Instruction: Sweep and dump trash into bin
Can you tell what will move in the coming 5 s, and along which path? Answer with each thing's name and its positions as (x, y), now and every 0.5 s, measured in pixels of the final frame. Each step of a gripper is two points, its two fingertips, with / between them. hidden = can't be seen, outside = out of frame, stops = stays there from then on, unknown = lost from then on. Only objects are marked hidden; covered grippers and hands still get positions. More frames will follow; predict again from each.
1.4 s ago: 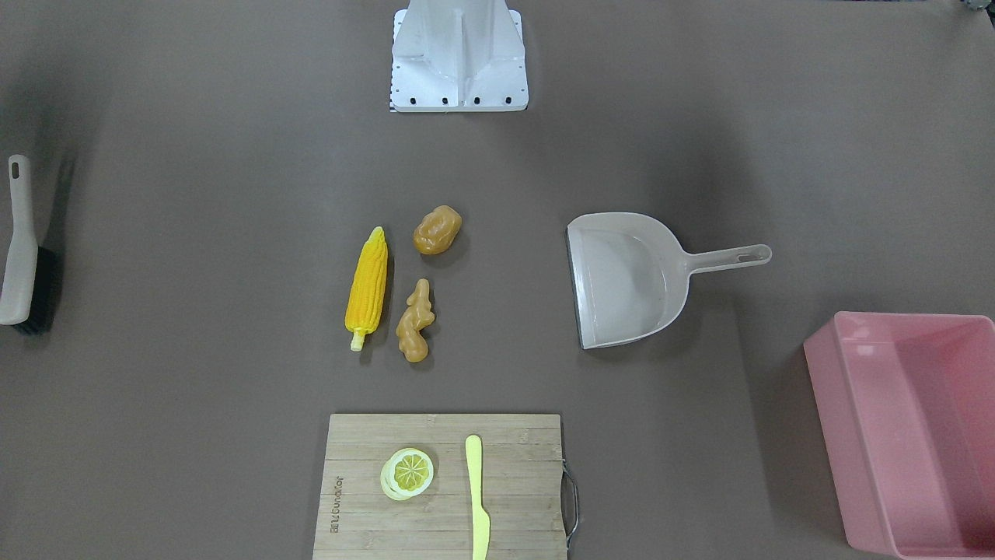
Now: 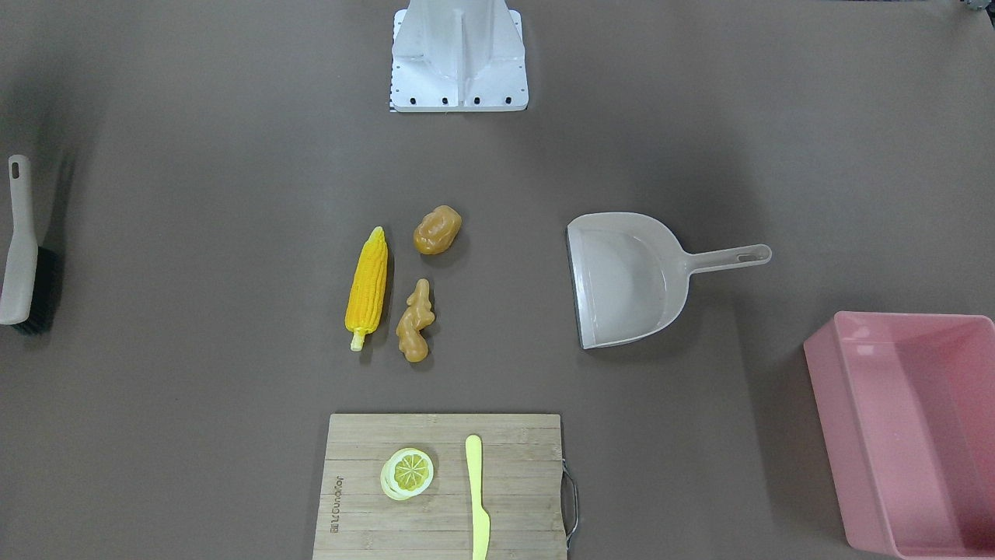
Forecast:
robot's left gripper: outside outside/(964, 245) (951, 287)/(875, 258) (883, 293)/(814, 258) (819, 282)/(760, 244) (804, 271)/(746, 229) (762, 258)/(714, 210) (763, 258)/(723, 208) (758, 263)/(721, 214) (755, 278)/(724, 228) (741, 297)/(715, 247)

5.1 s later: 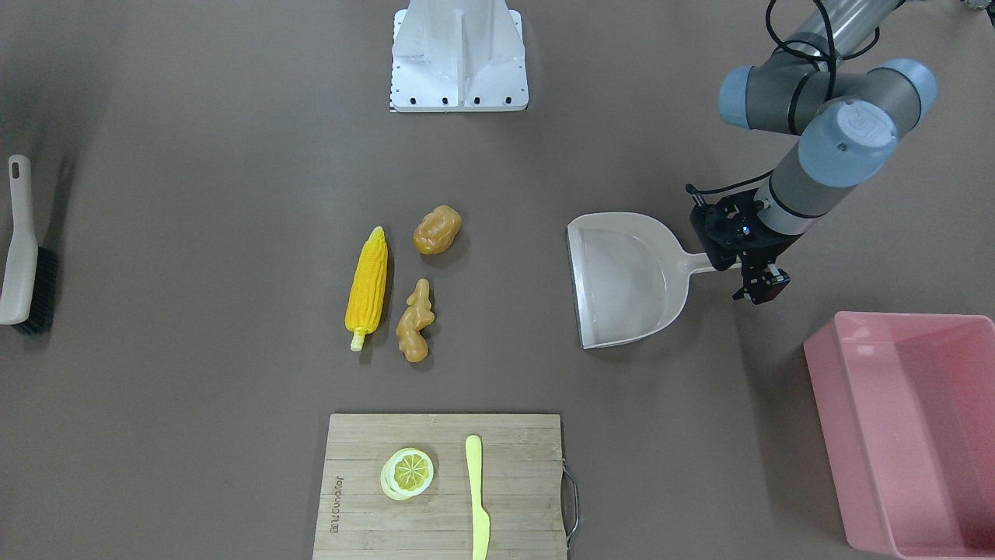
robot's left gripper: (737, 299)/(712, 250) (727, 297)/(705, 248) (716, 292)/(699, 243) (700, 284)/(686, 236) (705, 289)/(694, 241) (711, 291)/(703, 245) (719, 289)/(714, 251) (721, 288)/(716, 255) (719, 284)/(715, 257) (718, 280)/(714, 260) (724, 282)/(720, 264)

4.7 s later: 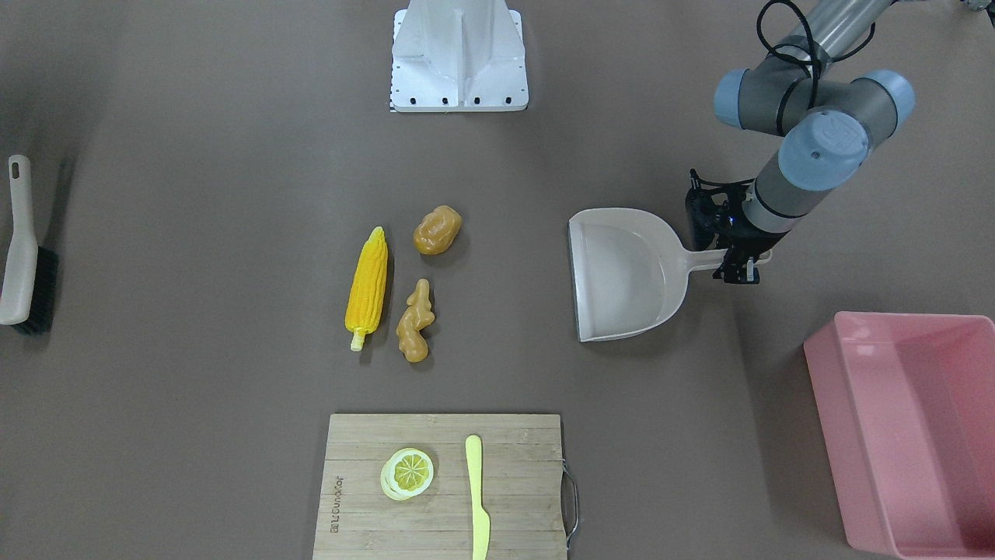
white dustpan: (637, 271) (644, 278) (646, 283) (636, 281) (627, 280) stops
robot's right gripper: outside outside outside outside outside outside outside outside (19, 175)/outside (33, 177)/outside (41, 191)/outside

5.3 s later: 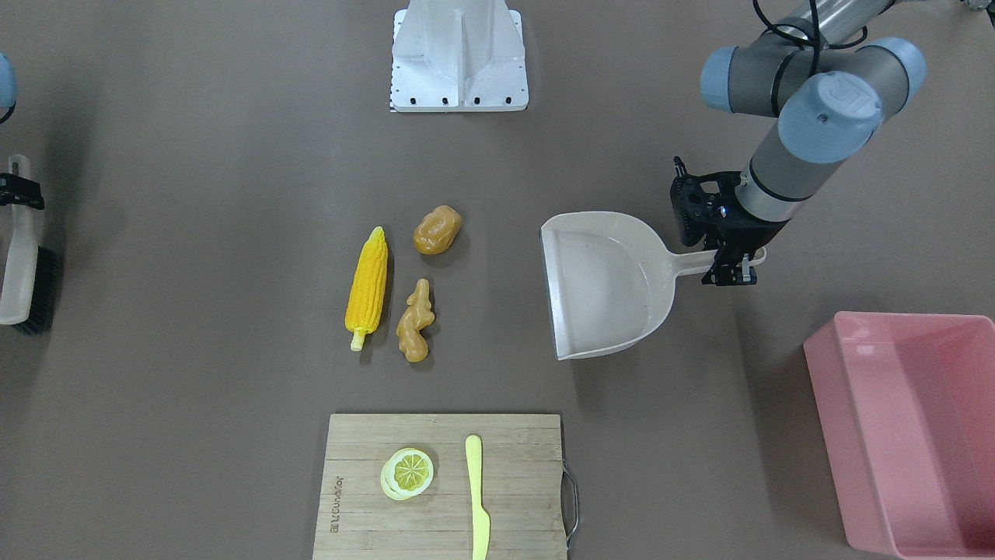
white dustpan: (619, 282) (616, 281) (614, 280) (615, 280) (616, 280) (617, 280) (614, 280) (612, 283) (610, 286) (609, 289) (597, 288)
white hand brush with black bristles: (26, 263) (26, 263) (26, 263) (25, 263) (24, 264) (20, 264) (1, 260) (19, 259) (73, 254) (149, 246) (203, 240)
robot's left gripper: (707, 284)/(703, 265) (705, 284)/(700, 265) (704, 284)/(699, 265) (705, 284)/(700, 265) (706, 284)/(702, 265) (704, 283)/(700, 264) (703, 283)/(699, 264) (702, 283)/(697, 264) (702, 282)/(696, 263) (702, 283)/(695, 264) (689, 288)/(683, 269)
robot's right gripper: (41, 202)/outside (44, 207)/outside (47, 211)/(1, 216) (49, 211)/(11, 216) (44, 214)/(26, 217) (38, 214)/(22, 217) (3, 212)/outside (52, 211)/(34, 210) (122, 205)/(104, 206) (196, 186)/(178, 187) (221, 182)/(203, 184)

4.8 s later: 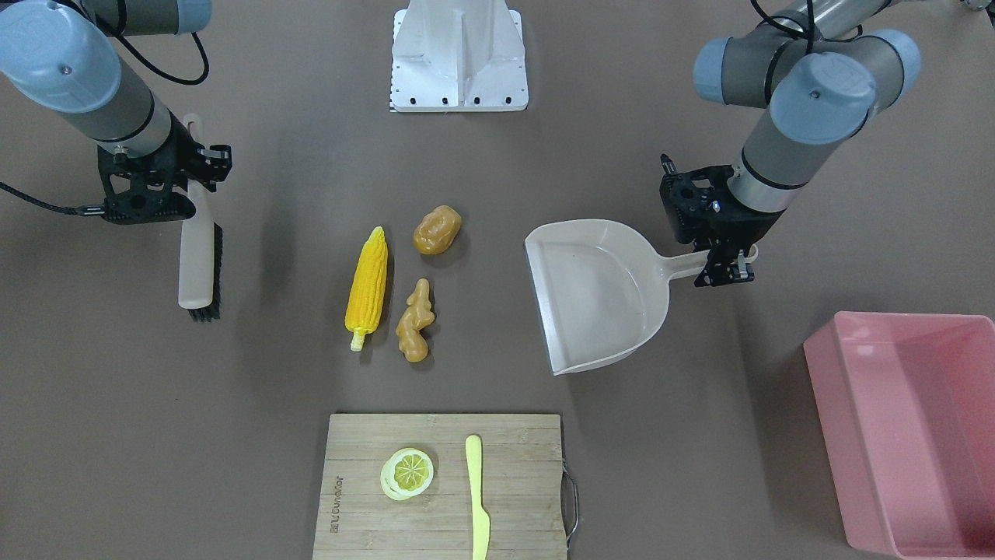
white dustpan: (608, 291) (576, 284) (557, 276) (566, 269) (558, 270) (550, 271) (543, 271) (538, 268) (533, 264) stops
white hand brush with black bristles: (199, 241) (211, 237) (226, 229) (247, 219) (256, 226) (266, 233) (276, 241) (288, 252) (301, 263) (316, 272) (339, 271)
robot's left gripper: (700, 287)/(693, 268) (649, 286)/(645, 268) (643, 283)/(640, 265) (656, 262)/(652, 244) (650, 257)/(646, 239) (631, 266)/(627, 248) (626, 267)/(623, 248) (619, 263)/(616, 245) (612, 261)/(610, 243) stops
robot's right gripper: (214, 185)/(196, 186) (229, 175)/(212, 177) (239, 175)/(221, 178) (259, 156)/(242, 160) (258, 160)/(242, 163) (264, 178)/(248, 181) (283, 183)/(268, 187) (290, 187)/(276, 191) (298, 215)/(284, 218) (322, 223)/(307, 226) (347, 220)/(332, 223)

